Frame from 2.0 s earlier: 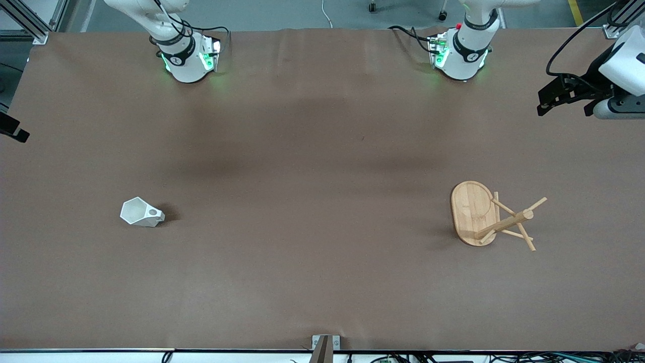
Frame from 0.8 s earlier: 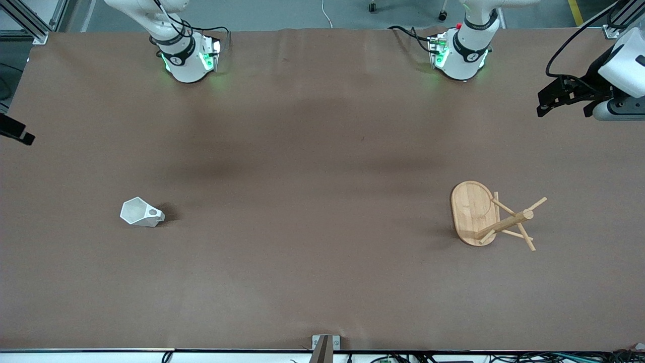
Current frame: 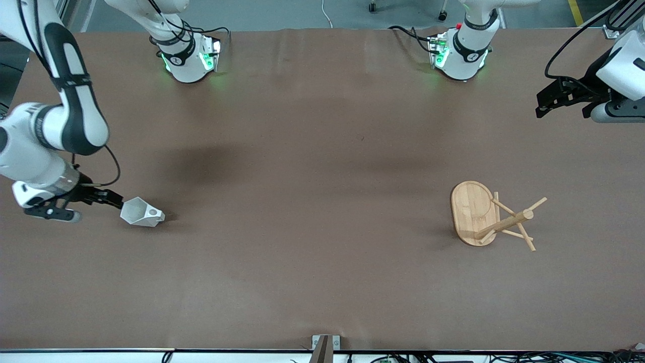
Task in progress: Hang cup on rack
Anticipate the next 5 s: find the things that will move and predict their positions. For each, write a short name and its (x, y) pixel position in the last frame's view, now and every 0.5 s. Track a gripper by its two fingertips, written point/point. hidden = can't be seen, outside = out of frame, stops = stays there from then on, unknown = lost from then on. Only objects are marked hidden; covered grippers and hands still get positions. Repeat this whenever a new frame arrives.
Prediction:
white faceted cup: (141, 212) (141, 212) (141, 212) (142, 212) (134, 211) (176, 201) (244, 171) (295, 147) (302, 140) (309, 132) (312, 128)
robot's left gripper: (540, 112)/(584, 112) (537, 117)/(580, 116) (534, 120)/(577, 119) (523, 137)/(564, 138) (509, 136)/(548, 138) (475, 125)/(515, 132) (386, 97)/(423, 118) (341, 98)/(369, 128) (316, 96)/(339, 128) (316, 108)/(336, 140) (315, 110)/(331, 136)
robot's right gripper: (90, 201)/(118, 205) (115, 205)/(139, 207) (122, 210)/(137, 212) (129, 212)/(132, 212) (122, 210)/(124, 210) (161, 203)/(162, 202) (248, 175)/(248, 174) (297, 143)/(298, 142) (312, 128)/(313, 128) stops

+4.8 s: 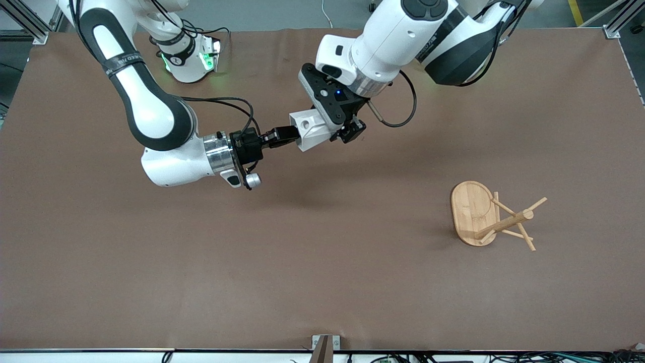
white faceted cup: (312, 128) (311, 128) (311, 128) (344, 144) (378, 161) (409, 177) (435, 184) (456, 185) (465, 191) (472, 197) (480, 204)
robot's left gripper: (315, 109)/(333, 137) (314, 110)/(331, 135) (315, 109)/(330, 135) (339, 122)/(360, 142) (367, 137)/(395, 148) (400, 157)/(428, 163) (426, 165)/(452, 170) (447, 165)/(473, 171) (461, 173)/(486, 180) (461, 181)/(486, 188) (472, 184)/(497, 191)
robot's right gripper: (313, 128)/(314, 127) (313, 128)/(314, 127) (275, 150)/(281, 142) (191, 181)/(208, 176) (80, 182)/(114, 178) (38, 146)/(77, 149) (23, 126)/(63, 133) (15, 126)/(57, 131) (10, 125)/(53, 131) stops

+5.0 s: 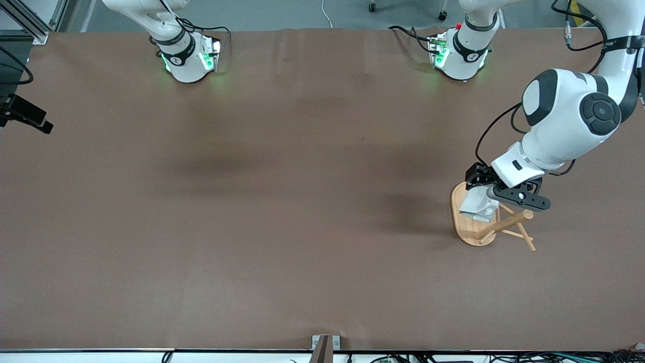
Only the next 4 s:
white faceted cup: (480, 204) (485, 207) (491, 217) stops
robot's left gripper: (471, 184)/(496, 191) (477, 188)/(502, 195) (477, 189)/(504, 197) (491, 174)/(527, 181) (522, 128)/(564, 133) (544, 105)/(590, 110) (548, 102)/(595, 108) (549, 106)/(596, 111) (549, 108)/(595, 113)
robot's right gripper: (7, 123)/(49, 129) (7, 123)/(49, 129) (7, 123)/(48, 129) (6, 123)/(47, 129) (4, 123)/(45, 130) outside/(20, 124) outside/(2, 107) outside/(19, 100) outside/(13, 96)

